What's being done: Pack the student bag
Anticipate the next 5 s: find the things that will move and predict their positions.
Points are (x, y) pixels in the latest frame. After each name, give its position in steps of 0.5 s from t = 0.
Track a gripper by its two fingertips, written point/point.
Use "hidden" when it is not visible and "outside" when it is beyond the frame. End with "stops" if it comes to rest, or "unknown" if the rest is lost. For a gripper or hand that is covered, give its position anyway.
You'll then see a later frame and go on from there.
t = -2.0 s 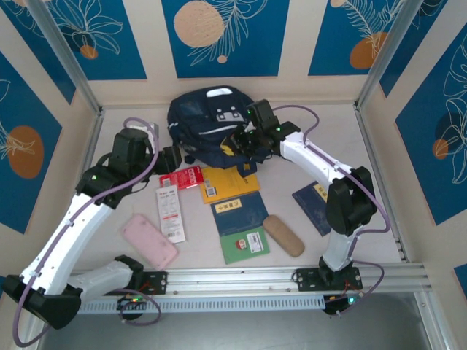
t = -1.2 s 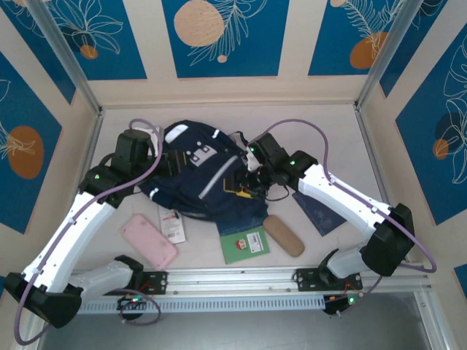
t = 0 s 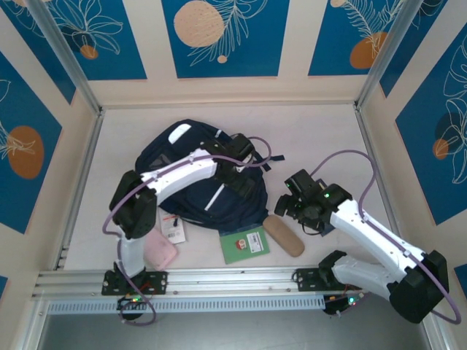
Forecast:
robot's left gripper: (223, 178)/(245, 191) (232, 187)/(237, 190) (231, 175)/(231, 176) (230, 175)/(230, 175) (228, 171)/(229, 172) (225, 166)/(225, 166) (225, 165)/(231, 167) (216, 159)/(231, 164) (222, 164)/(235, 171) (224, 168)/(234, 173) (226, 171)/(226, 171)
robot's right gripper: (282, 211)/(307, 220) (283, 209)/(298, 216) (268, 197)/(275, 202) (251, 166)/(258, 177) (247, 176)/(247, 176) (252, 180)/(252, 180) (237, 171)/(237, 171) (229, 162)/(229, 162) stops

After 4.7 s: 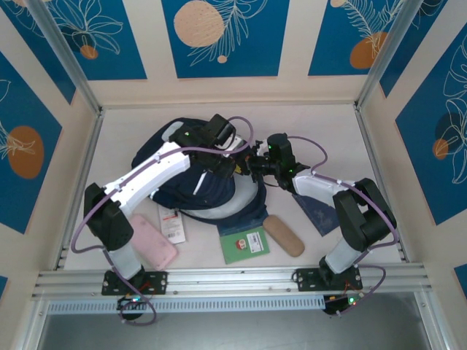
navy blue backpack: (200, 173) (199, 171) (198, 170) (198, 169) (198, 167) (198, 167) (199, 165) (199, 162) (200, 158) stops
robot's left gripper: (225, 169)/(230, 172) (226, 170)/(226, 170) (211, 157)/(211, 157) (214, 148)/(214, 148) (215, 148)/(215, 148) (213, 149)/(213, 149) (209, 143)/(209, 143) (206, 135)/(206, 135) (209, 129)/(209, 129) (207, 121)/(207, 121) (206, 121)/(206, 121)
robot's right gripper: (228, 162)/(228, 162) (231, 164)/(231, 166) (247, 168)/(257, 178) (263, 218)/(290, 221) (273, 233)/(300, 234) (281, 226)/(300, 234) (285, 209)/(297, 217) (246, 163)/(256, 171) (212, 148)/(221, 158) (193, 140)/(205, 156) (194, 142)/(207, 154)

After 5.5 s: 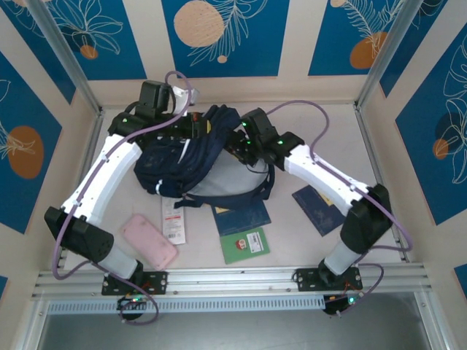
green notebook: (244, 245) (244, 245) (244, 245) (251, 243) (259, 241) (259, 241) (259, 241) (258, 241) (252, 243) (247, 249) (247, 243)
robot's left gripper: (208, 127)/(208, 127) (217, 137)/(217, 137) (218, 140)/(218, 140) (217, 141)/(217, 141) (223, 147)/(223, 147) (238, 174)/(245, 175) (229, 183)/(242, 186) (224, 237)/(233, 239) (228, 241)/(238, 243) (228, 241)/(238, 243) (219, 234)/(234, 236)
robot's right gripper: (227, 147)/(233, 152) (257, 181)/(263, 182) (233, 244)/(256, 236) (225, 251)/(249, 239) (235, 237)/(261, 232) (271, 222)/(292, 231) (268, 230)/(282, 235) (268, 233)/(278, 237) (262, 235)/(271, 239) (260, 247)/(265, 249) (261, 240)/(262, 240)

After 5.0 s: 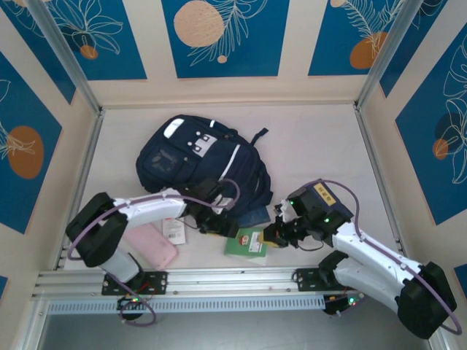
green notebook: (247, 243) (244, 226) (241, 209) (240, 201) (239, 196) (248, 195) (273, 201) (288, 205) (281, 199) (268, 188) (255, 178)
robot's left gripper: (220, 234)/(235, 237) (216, 221)/(231, 217) (230, 210)/(233, 209) (231, 203)/(232, 202) (230, 200)/(232, 199) (229, 201)/(232, 198) (219, 172)/(238, 174) (219, 163)/(242, 171) (231, 171)/(239, 175) (228, 160)/(228, 160) (210, 141)/(210, 141)
robot's right gripper: (261, 240)/(262, 240) (261, 219)/(261, 220) (257, 209)/(257, 210) (247, 206)/(255, 218) (238, 197)/(242, 206) (249, 201)/(250, 202) (282, 205)/(284, 206) (291, 204)/(293, 206) (288, 206)/(290, 208) (283, 197)/(285, 199) (259, 179)/(261, 180)

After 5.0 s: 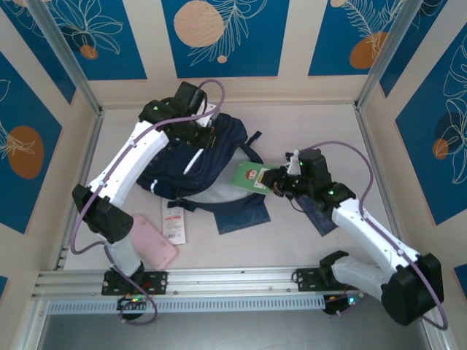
robot's left gripper: (210, 141)/(210, 141) (209, 138)/(210, 138) (209, 133)/(209, 133) (205, 127)/(205, 127) (209, 129)/(209, 129) (215, 137)/(229, 136) (153, 142)/(181, 136) (128, 232)/(156, 219) (133, 240)/(157, 224) (134, 247)/(157, 229) (138, 250)/(160, 233)
robot's right gripper: (260, 179)/(261, 181) (230, 159)/(231, 161) (208, 147)/(210, 149) (194, 144)/(209, 155) (234, 163)/(248, 171) (273, 182)/(288, 189) (266, 190)/(283, 193) (256, 199)/(274, 200) (257, 202)/(275, 204) stops

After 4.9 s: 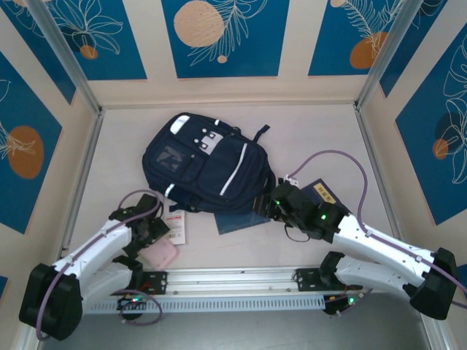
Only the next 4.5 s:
pink pencil case: (150, 241) (154, 233) (161, 219) (162, 214) (163, 209) (186, 194) (250, 172) (302, 169) (308, 179) (305, 180)
robot's left gripper: (138, 251)/(160, 233) (141, 241)/(159, 224) (152, 226)/(167, 205) (159, 221)/(172, 199) (159, 219)/(172, 197) (160, 212)/(176, 188) (185, 164)/(213, 160) (223, 156)/(248, 166) (231, 166)/(249, 175) (232, 168)/(252, 178)
robot's right gripper: (259, 202)/(277, 205) (257, 201)/(274, 205) (218, 215)/(232, 212) (177, 221)/(190, 212) (168, 215)/(177, 212) (178, 209)/(184, 208) (256, 172)/(261, 174) (306, 177)/(312, 180) (307, 184)/(312, 188) (304, 185)/(309, 189)

